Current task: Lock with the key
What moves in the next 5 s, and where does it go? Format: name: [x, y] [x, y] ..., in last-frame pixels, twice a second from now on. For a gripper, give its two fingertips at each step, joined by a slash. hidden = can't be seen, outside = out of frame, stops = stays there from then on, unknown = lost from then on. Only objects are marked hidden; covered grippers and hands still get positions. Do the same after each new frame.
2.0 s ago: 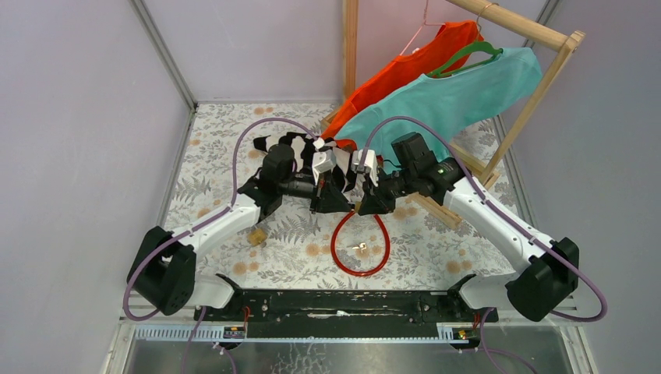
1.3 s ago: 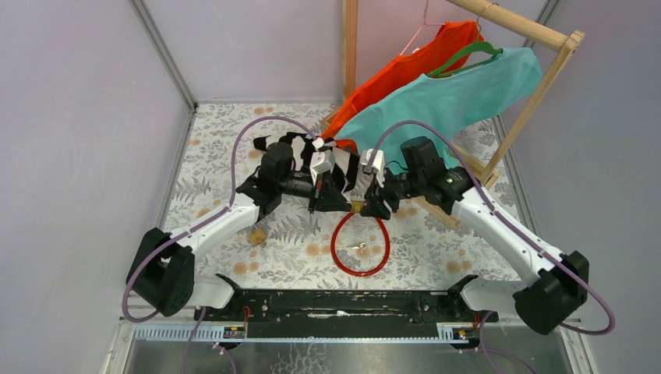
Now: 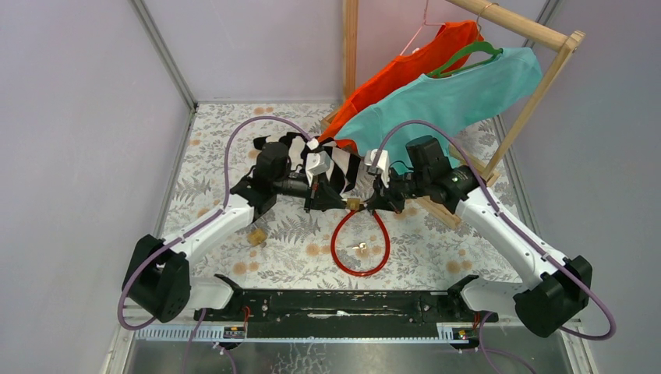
small brass padlock: [352, 205] [323, 175] [294, 145] [289, 158] [302, 202] [313, 227] stops
large brass padlock: [257, 236] [257, 236] [257, 236] [257, 236] [257, 236] [257, 236] [257, 236] [257, 236] hidden [259, 238] [281, 215]
small dark key: [365, 206] hidden hidden [305, 251] stops
left gripper: [346, 207]/[346, 202] [318, 180]/[317, 175] [290, 154]/[288, 148] [286, 167]/[284, 160] [297, 207]/[298, 202] [306, 229]/[310, 225] [299, 220]/[304, 215] [276, 227]/[289, 212] [256, 245]/[278, 220] [255, 247]/[276, 223] [277, 225]/[286, 204]
right gripper: [367, 208]/[367, 204] [345, 230]/[342, 225] [323, 253]/[318, 247] [325, 254]/[307, 245] [365, 242]/[340, 226] [386, 235]/[361, 217] [389, 234]/[366, 215] [390, 231]/[368, 211] [390, 230]/[368, 211] [390, 231]/[368, 211] [376, 218]/[356, 202]

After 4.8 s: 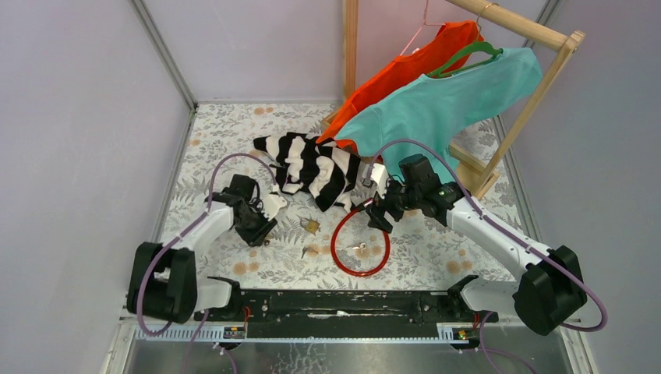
large brass padlock: [261, 238] [303, 189] [319, 169] [319, 171] [319, 174] [325, 178] [336, 200] [339, 215] [339, 219] [342, 215] [342, 213]
left gripper: [256, 246]/[276, 222] [301, 202]/[298, 184] [318, 188]/[314, 171] [318, 188]/[314, 172] [318, 188]/[314, 173] [320, 195]/[315, 176] [323, 210]/[317, 194] [325, 218]/[323, 206] [327, 219]/[330, 210] stops
right gripper: [389, 231]/[368, 211] [361, 203]/[342, 192] [329, 188]/[327, 171] [325, 183]/[322, 171] [322, 179]/[318, 171] [329, 183]/[325, 177] [341, 206]/[340, 200] [345, 221]/[344, 213] [345, 224]/[344, 216] [349, 219]/[348, 209] [351, 216]/[356, 190]

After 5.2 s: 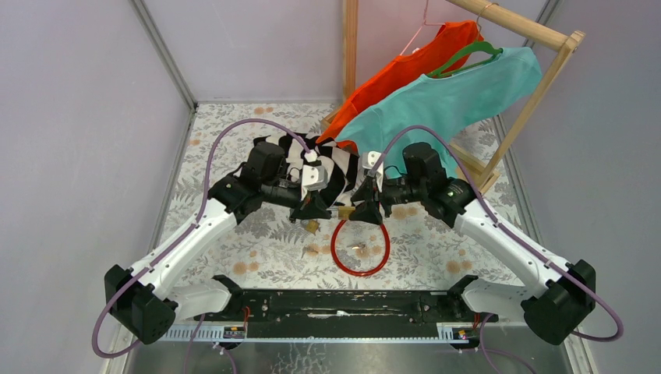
large brass padlock: [342, 212] [342, 210] [344, 212] [344, 212] [344, 213] [343, 216] [344, 221] [348, 224] [352, 226] [351, 218] [346, 212]
left gripper: [332, 216]/[332, 212] [333, 214]/[333, 210] [335, 217]/[335, 212] [335, 218]/[335, 212] [336, 218]/[336, 213] [337, 220]/[337, 215] [338, 225]/[339, 220] [343, 228]/[344, 223] [347, 231]/[348, 225] [347, 222]/[347, 216] [340, 217]/[340, 211]
right gripper: [349, 218]/[351, 198] [347, 217]/[350, 207] [349, 219]/[351, 210] [349, 220]/[351, 211] [348, 221]/[351, 212] [347, 224]/[350, 215] [350, 229]/[352, 219] [353, 232]/[356, 222] [357, 236]/[359, 224] [356, 228]/[358, 214] [357, 219]/[357, 195]

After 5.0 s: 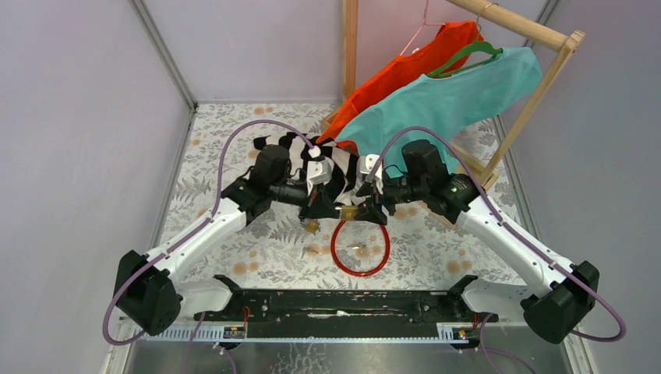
large brass padlock: [346, 212] [345, 210] [342, 206] [330, 195] [301, 176] [266, 162] [257, 163] [268, 186] [278, 214] [281, 219] [280, 220]
grey round-headed key: hidden hidden [359, 206] [367, 203] hidden hidden hidden [281, 254] stops
left gripper: [340, 217]/[340, 211] [338, 215]/[338, 209] [335, 210]/[335, 205] [323, 199]/[322, 194] [296, 183]/[294, 177] [262, 173]/[260, 166] [254, 174]/[252, 167] [264, 192]/[262, 187] [272, 220]/[274, 214] [275, 224]/[278, 218] [273, 226]/[279, 215]
right gripper: [357, 218]/[357, 193] [358, 214]/[358, 203] [360, 210]/[361, 205] [369, 205]/[370, 201] [349, 224]/[347, 220] [303, 249]/[298, 244] [296, 256]/[278, 247] [327, 242]/[298, 229] [372, 241]/[345, 227] stops

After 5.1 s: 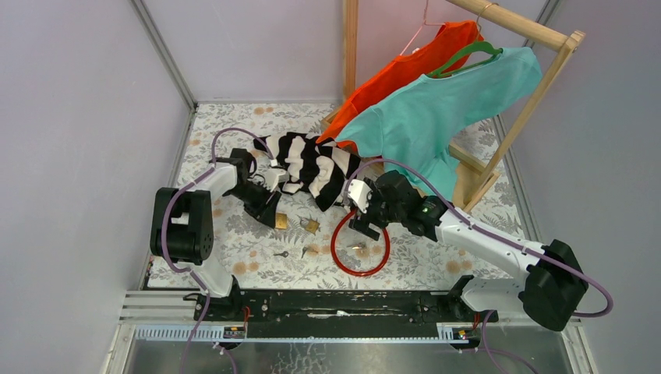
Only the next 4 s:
left gripper: [272, 227]/[279, 214] [262, 220]/[276, 192] [258, 197]/[266, 165] [261, 188]/[265, 155] [267, 189]/[272, 160] [267, 193]/[277, 166] [264, 196]/[274, 169] stops
right gripper: [377, 240]/[349, 225] [384, 230]/[358, 213] [403, 217]/[379, 193] [415, 198]/[402, 169] [423, 187]/[418, 156] [434, 188]/[432, 157] [445, 199]/[444, 170] [443, 204]/[441, 174] [443, 207]/[440, 177]

